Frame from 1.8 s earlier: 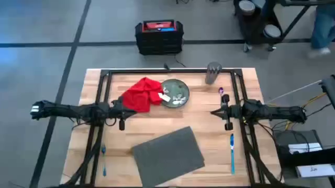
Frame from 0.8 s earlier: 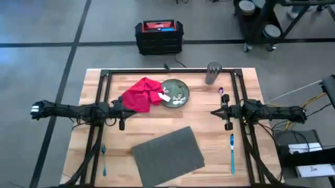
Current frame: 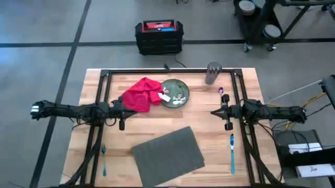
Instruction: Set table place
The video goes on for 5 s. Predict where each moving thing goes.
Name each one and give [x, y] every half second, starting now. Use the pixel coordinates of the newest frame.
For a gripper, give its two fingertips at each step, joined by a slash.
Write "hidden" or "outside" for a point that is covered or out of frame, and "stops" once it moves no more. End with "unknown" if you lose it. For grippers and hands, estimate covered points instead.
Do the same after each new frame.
left gripper: [137, 112]/[137, 112] [137, 112]/[137, 112] [137, 112]/[137, 112] [137, 112]/[137, 112] [137, 112]/[137, 112] [137, 111]/[137, 111] [137, 110]/[137, 110] [137, 107]/[137, 107] [139, 107]/[139, 107] [138, 129]/[136, 132] [132, 152]/[131, 159]

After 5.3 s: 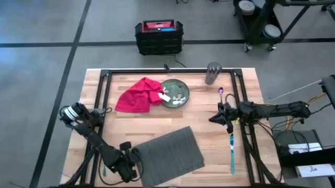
gray placemat: [168, 156] [180, 154] [183, 153] [183, 153] [182, 154] [181, 154] [183, 152] [185, 149] [186, 144] [187, 137] [188, 138]
left gripper: [137, 152]/[137, 161] [147, 154]/[146, 158] [150, 151]/[149, 155] [149, 150]/[149, 155] [152, 151]/[151, 154] [149, 150]/[149, 154] [149, 148]/[149, 152] [153, 147]/[153, 151] [154, 147]/[156, 151] [155, 154]/[159, 157] [154, 149]/[155, 154]
right gripper: [209, 120]/[209, 121] [208, 125]/[208, 126] [210, 132]/[211, 133] [211, 135]/[211, 138] [208, 134]/[207, 137] [205, 135]/[205, 137] [205, 136]/[205, 137] [204, 133]/[204, 134] [202, 127]/[202, 128] [200, 118]/[200, 119] [202, 121]/[202, 122]

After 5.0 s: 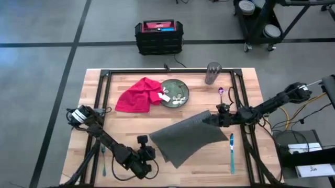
left gripper: [154, 149]/[155, 154] [157, 145]/[159, 151] [162, 144]/[168, 149] [165, 144]/[172, 149] [168, 144]/[172, 150] [172, 144]/[170, 147] [173, 144]/[172, 146] [170, 142]/[170, 143] [165, 137]/[164, 139] [159, 133]/[159, 135] [157, 128]/[157, 130]
right gripper: [202, 121]/[202, 122] [204, 122]/[204, 123] [199, 122]/[199, 123] [198, 123]/[198, 124] [197, 124]/[197, 125] [197, 124]/[197, 125] [196, 124]/[196, 125] [196, 126]/[196, 127] [200, 123]/[201, 126] [204, 120]/[205, 126] [205, 137]/[208, 145]

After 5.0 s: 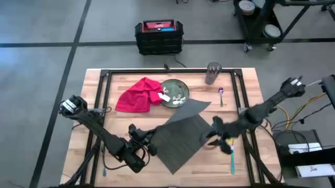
gray placemat: [182, 135] [180, 136] [180, 138] [184, 143] [186, 144] [182, 145] [176, 146] [172, 145] [171, 146] [173, 146] [176, 146]
left gripper: [157, 128]/[157, 130] [156, 128]/[156, 130] [152, 137]/[155, 140] [148, 137]/[151, 143] [152, 133]/[155, 140] [150, 137]/[152, 143] [147, 143]/[147, 146] [142, 142]/[143, 145] [142, 135]/[143, 139] [146, 124]/[147, 128] [151, 114]/[151, 118]
right gripper: [205, 137]/[208, 145] [195, 143]/[197, 148] [206, 139]/[207, 143] [205, 138]/[206, 142] [202, 142]/[203, 147] [201, 143]/[202, 147] [201, 142]/[201, 146] [198, 138]/[199, 142] [195, 137]/[196, 142] [192, 127]/[193, 132] [189, 117]/[190, 121]

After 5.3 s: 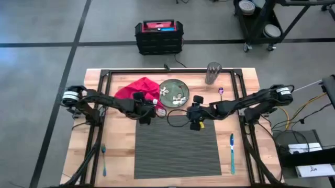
red cloth napkin: [140, 96] [140, 103] [140, 111] [140, 111] [140, 111] [141, 111] [151, 114] [160, 117] [163, 117] [164, 117] [166, 117]
left gripper: [154, 107]/[154, 111] [157, 107]/[157, 110] [161, 107]/[161, 109] [161, 107]/[161, 109] [161, 107]/[161, 109] [161, 106]/[161, 111] [160, 106]/[160, 114] [163, 114]/[162, 122] [168, 126]/[167, 133] [163, 123]/[162, 128] [159, 120]/[158, 124]
right gripper: [187, 111]/[188, 115] [180, 109]/[180, 115] [172, 108]/[172, 115] [171, 114]/[171, 121] [169, 115]/[169, 118] [172, 112]/[172, 114] [182, 105]/[182, 106] [188, 100]/[188, 102] [188, 101]/[188, 102] [190, 98]/[190, 99] [192, 95]/[192, 97]

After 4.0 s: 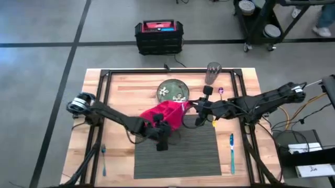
red cloth napkin: [163, 117] [164, 117] [166, 117] [167, 116] [164, 104] [160, 92] [155, 103] [150, 114] [146, 122] [146, 122] [150, 122]
left gripper: [168, 126]/[167, 133] [163, 123]/[162, 128] [159, 120]/[158, 124] [154, 117]/[153, 120] [142, 97]/[142, 99] [130, 78]/[130, 79] [138, 90]/[138, 91] [146, 102]/[146, 104] [153, 111]/[153, 113] stops
right gripper: [188, 101]/[188, 102] [190, 98]/[190, 99] [192, 95]/[192, 97] [194, 92]/[194, 94] [202, 77]/[204, 83] [210, 61]/[214, 72] [195, 84]/[197, 95] [181, 108]/[181, 119] [167, 124]/[164, 136] [164, 114]/[161, 123] [176, 110]/[175, 113]

